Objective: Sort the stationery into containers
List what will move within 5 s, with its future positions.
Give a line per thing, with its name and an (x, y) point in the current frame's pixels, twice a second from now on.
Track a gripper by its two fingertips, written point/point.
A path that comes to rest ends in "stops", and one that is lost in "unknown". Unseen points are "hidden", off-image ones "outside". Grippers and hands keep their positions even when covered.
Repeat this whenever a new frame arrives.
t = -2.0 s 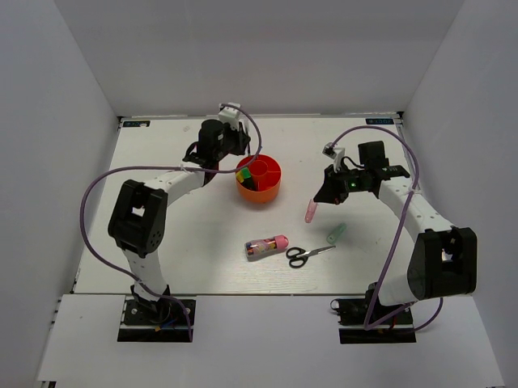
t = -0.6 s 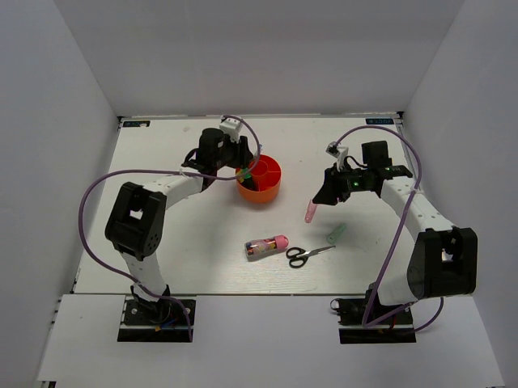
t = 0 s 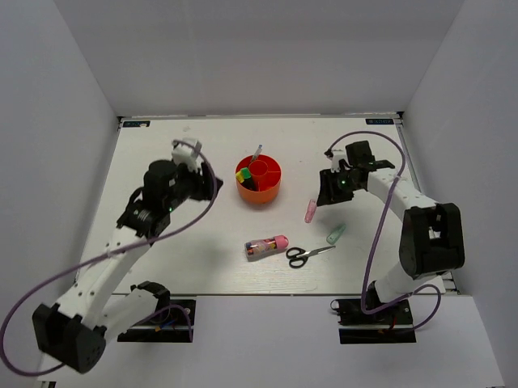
pink translucent highlighter: (311, 211) (311, 211) (312, 209) (305, 194) (281, 162) (267, 147) (269, 149) (268, 150) (268, 158) (270, 170) hidden
robot's left gripper: (206, 177)/(222, 181) (187, 233)/(206, 236) (187, 235)/(206, 238) (187, 234)/(206, 238) (187, 235)/(206, 239) (185, 236)/(204, 240) (185, 237)/(204, 241) (185, 237)/(204, 241) (185, 237)/(204, 241) (185, 237)/(204, 241) (189, 237)/(204, 240)
robot's right gripper: (317, 204)/(327, 203) (307, 209)/(319, 208) (310, 207)/(315, 206) (303, 203)/(308, 201) (279, 154)/(283, 151) (263, 145)/(265, 142) (266, 146)/(267, 144) (265, 148)/(266, 145) (265, 157)/(266, 154) (268, 160)/(269, 156) (304, 156)/(305, 155)

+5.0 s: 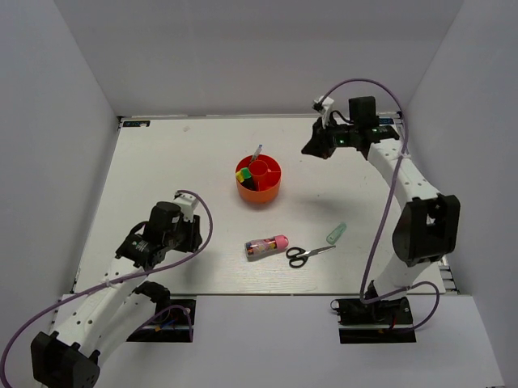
green translucent highlighter: (337, 233) (337, 233) (337, 233) (337, 233) (337, 233) (335, 232) (322, 210) (293, 161) (270, 142) (266, 146) (268, 151)
robot's left gripper: (191, 237)/(202, 240) (190, 241)/(208, 245) (191, 242)/(208, 246) (191, 242)/(209, 247) (191, 243)/(209, 247) (191, 243)/(209, 247) (191, 243)/(209, 247) (191, 243)/(208, 248) stops
robot's right gripper: (301, 152)/(302, 152) (343, 231)/(340, 221) (342, 235)/(336, 226) (341, 237)/(332, 223) (338, 243)/(329, 231) (336, 241)/(332, 236) (326, 227)/(324, 222) (288, 166)/(290, 161) (263, 136)/(265, 135) (264, 139)/(265, 138) (267, 146)/(269, 145)

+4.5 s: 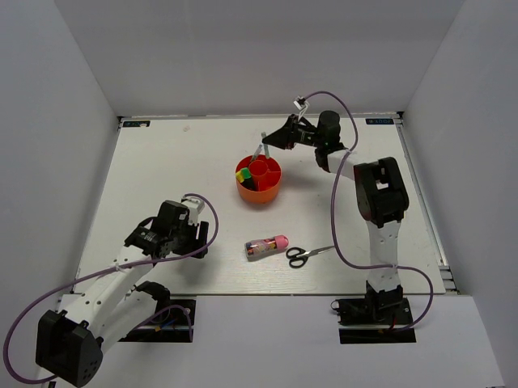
green translucent highlighter: (265, 145) (268, 151) (270, 156) (270, 161) (269, 166) stops
robot's left gripper: (189, 246)/(206, 250) (188, 246)/(206, 251) (188, 246)/(206, 251) (188, 246)/(206, 251) (199, 248)/(199, 248) (212, 242)/(222, 247) (260, 242)/(263, 245) (293, 239)/(296, 242) (302, 245)/(302, 245) (290, 267)/(293, 270) (294, 258)/(298, 263)
robot's right gripper: (263, 139)/(265, 138) (267, 146)/(269, 145) (267, 150)/(269, 149) (268, 156)/(270, 154) (299, 143)/(299, 143) (323, 211)/(330, 202) (330, 223)/(330, 223) (345, 218)/(345, 218) (352, 215)/(352, 215) stops

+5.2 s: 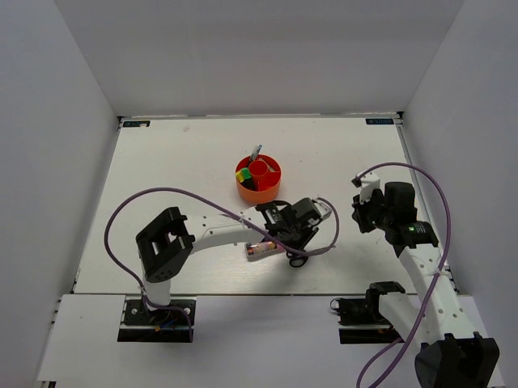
black-handled scissors: (308, 255) (308, 255) (308, 255) (308, 255) (308, 255) (308, 255) (306, 251) (304, 259) (302, 251) (296, 204) (277, 168)
robot's left gripper: (296, 248)/(300, 251) (293, 245)/(298, 249) (291, 245)/(296, 249) (289, 245)/(293, 248) (289, 247)/(293, 250) (288, 247)/(292, 250) (289, 249)/(289, 249) (289, 256)/(289, 256) (285, 244)/(285, 244) (279, 197)/(279, 197) (272, 150)/(272, 150)

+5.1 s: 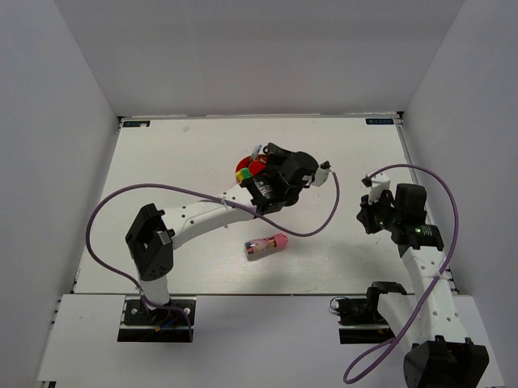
black-handled scissors: (273, 164) (259, 162) (254, 167) (255, 172) (255, 177) (255, 179) (255, 179) (255, 179) (255, 179) (255, 179) hidden
robot's left gripper: (270, 145)/(270, 145) (256, 141)/(256, 141) (249, 156)/(249, 156) (252, 162)/(252, 162) (256, 167)/(256, 167) (259, 168)/(258, 169) (261, 164)/(258, 171) (262, 165)/(259, 172) (265, 164)/(260, 175) (271, 164)/(266, 175) (266, 159)/(266, 159)

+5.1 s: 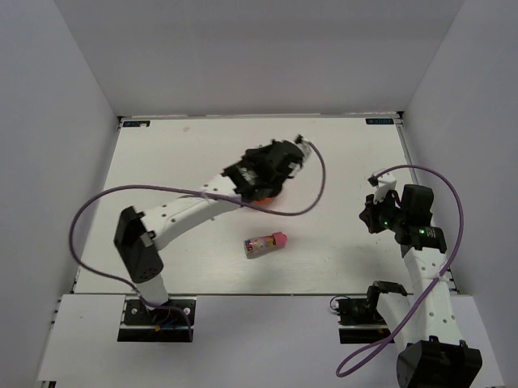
robot's left gripper: (247, 151)/(247, 151) (204, 189)/(210, 191) (221, 182)/(228, 182) (235, 183)/(243, 186) (238, 184)/(247, 186) (240, 183)/(249, 186) (245, 181)/(251, 183) (249, 181)/(251, 181) (255, 177)/(257, 178) (259, 178)/(263, 180) (262, 178)/(264, 179)

